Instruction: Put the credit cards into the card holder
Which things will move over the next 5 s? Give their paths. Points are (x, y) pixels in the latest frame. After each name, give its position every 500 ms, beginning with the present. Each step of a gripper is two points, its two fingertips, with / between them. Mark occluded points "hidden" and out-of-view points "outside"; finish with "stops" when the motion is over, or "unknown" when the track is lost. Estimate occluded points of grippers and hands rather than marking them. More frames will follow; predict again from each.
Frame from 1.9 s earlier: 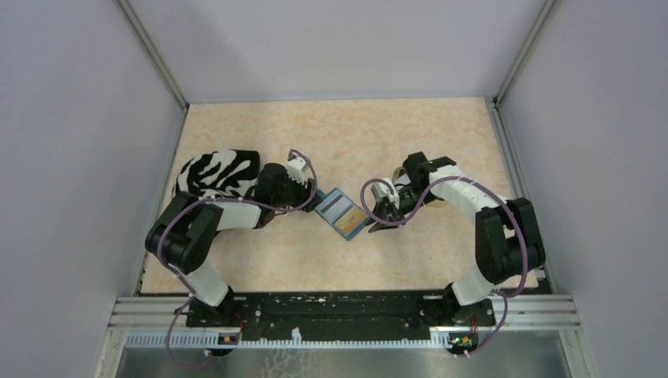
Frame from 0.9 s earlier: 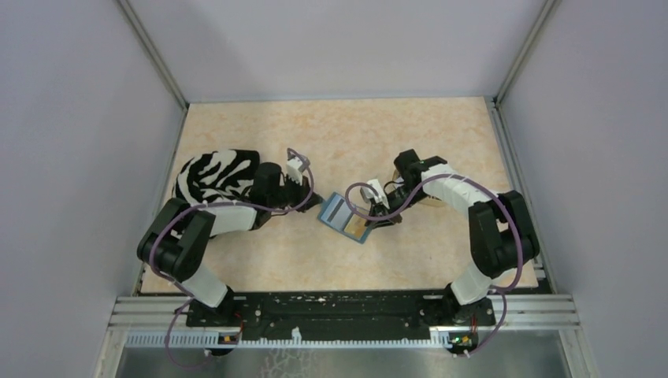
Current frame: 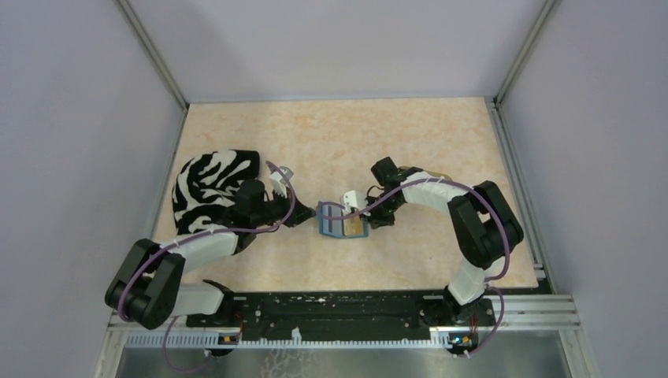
robot's left gripper: (314, 212)/(314, 212) (326, 211)/(326, 211) (348, 212)/(348, 212) (356, 220)/(361, 221) (360, 220)/(366, 222) (350, 216)/(357, 220) (314, 212)/(332, 219) (315, 223)/(333, 227) (322, 219)/(338, 219) (338, 215)/(346, 214) (344, 216)/(344, 216)
robot's right gripper: (372, 228)/(372, 228) (358, 228)/(358, 228) (365, 203)/(365, 203) (366, 193)/(366, 193) (351, 206)/(352, 206) (352, 212)/(352, 212) stops

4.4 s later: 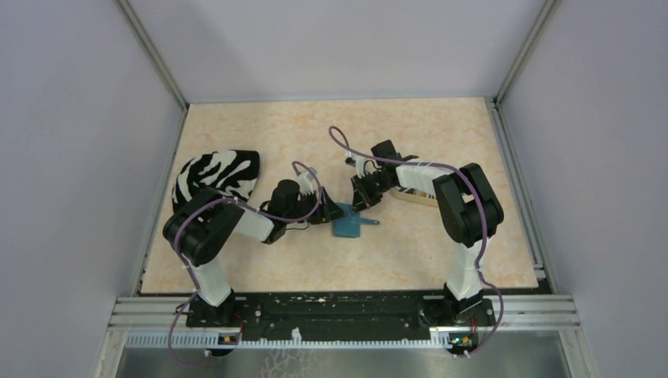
blue card holder: (348, 220) (347, 218) (346, 216) (346, 215) (349, 222) (352, 228) (355, 234) stops
robot's left gripper: (337, 215)/(347, 214) (343, 217)/(345, 217) (339, 210)/(339, 210) (342, 218)/(342, 218) (353, 231)/(353, 237) (359, 232)/(366, 260) (351, 211)/(363, 232) (346, 224)/(349, 227) (345, 232)/(347, 234) stops
robot's right gripper: (352, 212)/(352, 212) (352, 213)/(352, 213) (357, 184)/(359, 180) (365, 188)/(377, 165) (365, 192)/(377, 172) (365, 195)/(377, 175) (371, 216)/(376, 192) (356, 198)/(359, 182) (351, 204)/(355, 198) (352, 204)/(355, 201) (350, 207)/(353, 204)

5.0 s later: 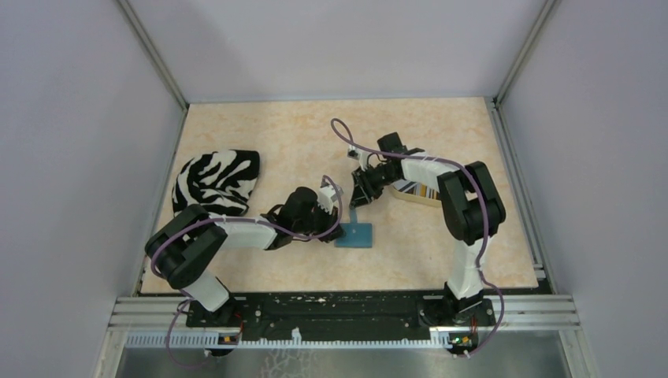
robot's right gripper: (350, 207)/(353, 204) (350, 209)/(352, 207) (350, 209)/(352, 207) (350, 209)/(352, 208) (351, 209)/(352, 208) (352, 208)/(353, 207) (352, 206)/(353, 206) (353, 206)/(353, 206) (358, 208)/(358, 208) (358, 217)/(358, 217) (357, 223)/(357, 223)

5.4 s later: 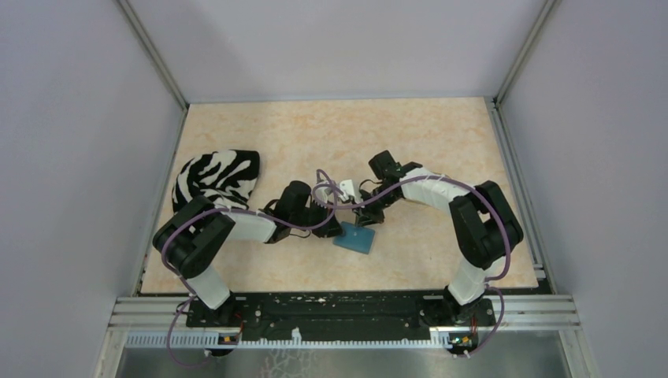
robot's right gripper: (356, 227)/(356, 227) (356, 233)/(356, 233) (356, 236)/(356, 236) (356, 239)/(356, 238) (356, 239)/(356, 239) (355, 244)/(355, 244) (354, 244)/(354, 243) (353, 246)/(351, 242) (356, 234)/(354, 224) (359, 232)/(357, 222) (358, 230)/(358, 228)

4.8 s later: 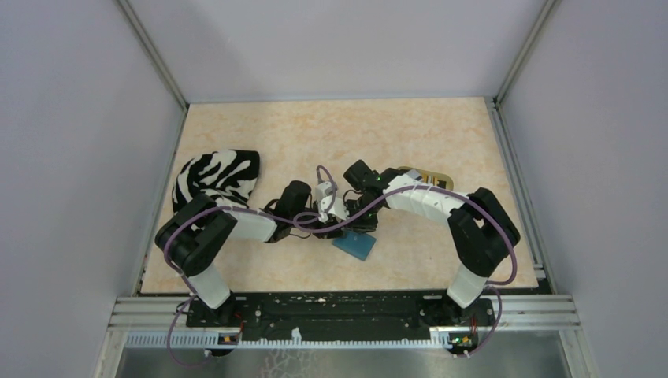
robot's right gripper: (358, 233)/(357, 227) (359, 232)/(358, 225) (360, 232)/(360, 217) (357, 228)/(364, 210) (350, 229)/(356, 214) (356, 224)/(357, 220) (359, 222)/(360, 222) (357, 233)/(357, 233) (356, 238)/(356, 237) stops

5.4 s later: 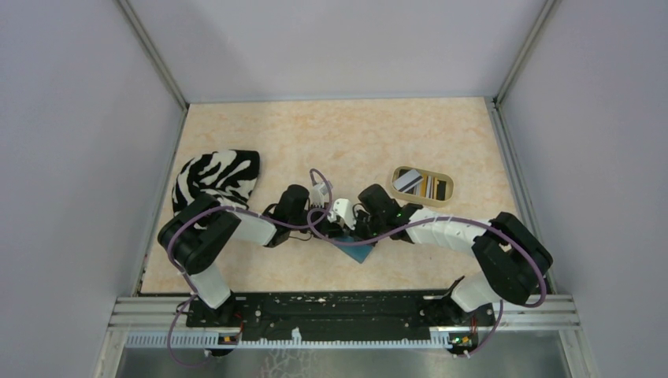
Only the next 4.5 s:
robot's left gripper: (346, 233)/(346, 233) (346, 234)/(346, 234) (347, 235)/(347, 235) (347, 235)/(347, 235) (347, 236)/(347, 236) (326, 213)/(338, 223) (318, 231)/(324, 234) (331, 236)/(331, 236) (336, 248)/(337, 249) (318, 230)/(329, 237)
robot's right gripper: (354, 239)/(354, 239) (354, 241)/(354, 241) (359, 249)/(359, 248) (362, 248)/(363, 248) (361, 241)/(361, 241) (353, 211)/(353, 210) (366, 226)/(366, 222) (367, 261)/(367, 261) (364, 215)/(364, 214) (372, 244)/(360, 218)

